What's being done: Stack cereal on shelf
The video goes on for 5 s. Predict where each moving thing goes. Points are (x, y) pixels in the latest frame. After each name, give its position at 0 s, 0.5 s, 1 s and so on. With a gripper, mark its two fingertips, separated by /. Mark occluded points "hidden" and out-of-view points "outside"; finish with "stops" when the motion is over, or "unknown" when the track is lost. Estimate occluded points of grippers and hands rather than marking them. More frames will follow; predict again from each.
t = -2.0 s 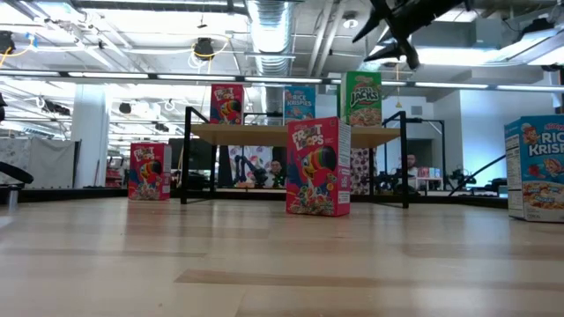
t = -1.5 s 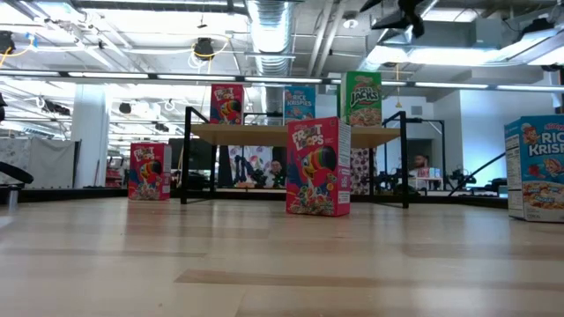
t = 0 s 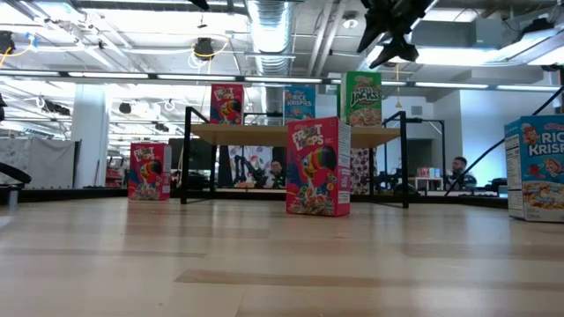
robot's right gripper: (356, 59)/(369, 76) (348, 71)/(362, 87) (348, 79)/(363, 93) (348, 80)/(363, 93) (349, 77)/(364, 91) (351, 51)/(364, 66) (384, 36)/(393, 54) (442, 19)/(444, 41) (487, 27)/(491, 51) (515, 49)/(517, 70) (556, 84)/(551, 99)

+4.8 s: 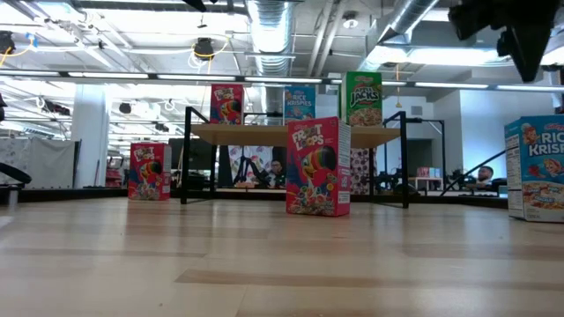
blue Rice Krispies box: (547, 168) (547, 168) (547, 168) (547, 168) (547, 168) (539, 159) (531, 149) (516, 134) (476, 93) (414, 54) (366, 24)
robot's left gripper: (206, 11)/(216, 3) (206, 11)/(216, 3) (206, 11)/(216, 3) (207, 10)/(215, 4) (207, 10)/(215, 4) (207, 10)/(215, 4) (207, 10)/(215, 4) (206, 11)/(214, 5) (210, 9)/outside (253, 19)/outside (297, 28)/outside
robot's right gripper: (538, 74)/(537, 90) (559, 95)/(548, 110) (551, 112)/(533, 123) (542, 112)/(525, 123) (552, 122)/(534, 133) outside/(548, 147) (553, 136)/(540, 144) (524, 105)/(517, 118) (479, 61)/(478, 80) (409, 14)/(413, 37) (380, 6)/(384, 28)

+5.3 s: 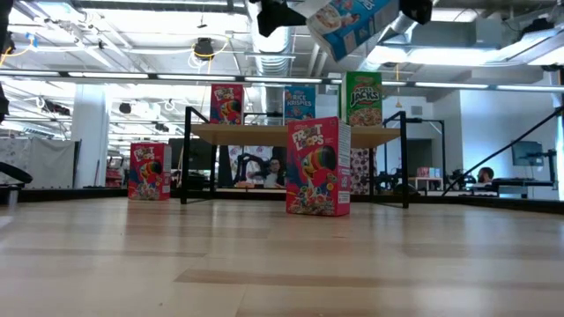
blue Rice Krispies box: (356, 17) (342, 5) (336, 2) (327, 2) (325, 5) (325, 5) (325, 5) (325, 4) (325, 5) (324, 5) (319, 14)
robot's left gripper: (309, 21)/outside (314, 12)/outside (315, 9)/outside (314, 9)/outside (314, 4)/outside (312, 7)/outside (312, 6)/outside stops
robot's right gripper: outside/(374, 20) outside/(361, 3) outside outside outside/(346, 1) outside outside outside outside outside/(343, 0) outside

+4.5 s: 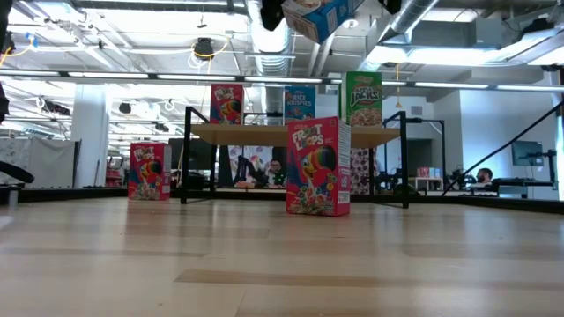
blue Rice Krispies box: (324, 5) (319, 14) (313, 22) (306, 34) (299, 38) (301, 67) (299, 77) (298, 82) (297, 87) (296, 91) (295, 95)
robot's left gripper: (313, 2)/outside (309, 3)/outside (295, 19)/(297, 9) (297, 43)/(300, 35) (277, 39)/(280, 30) (286, 69)/(290, 62) (284, 81)/(289, 76) (282, 85)/(287, 80) (281, 89)/(286, 84) (280, 92)/(285, 87) (278, 99)/(285, 92)
robot's right gripper: outside/(343, 0) outside outside outside outside outside outside outside outside stops

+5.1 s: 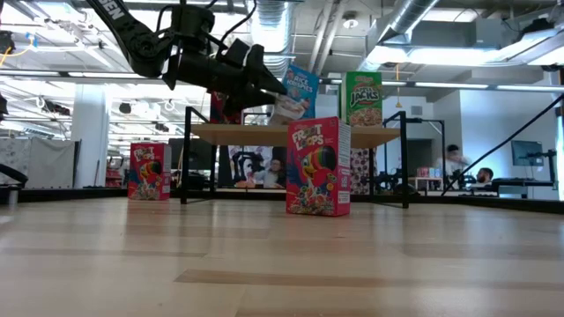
robot's left gripper: (278, 99)/(286, 92) (277, 106)/(287, 94) (271, 111)/(283, 99) (266, 107)/(277, 95) (268, 105)/(278, 94) (268, 97)/(278, 86) (278, 112)/(287, 100) (279, 112)/(290, 101) (276, 107)/(287, 97) (265, 75)/(273, 59) (243, 42)/(247, 22)

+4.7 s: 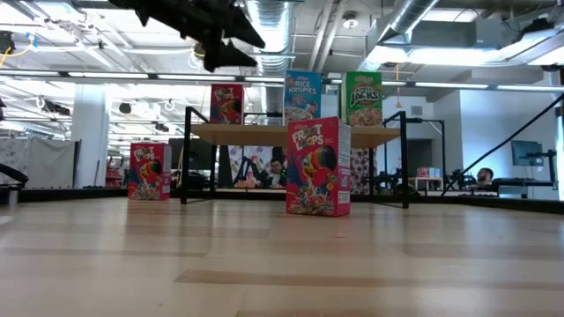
robot's left gripper: (257, 62)/(264, 46) (239, 37)/(241, 14) (234, 26)/outside (260, 21)/outside (283, 37)/(267, 11) (306, 67)/(288, 51) (315, 100)/(301, 95) (321, 121)/(307, 119) (319, 142)/(306, 141) (316, 145)/(307, 143) (305, 140)/(298, 136)

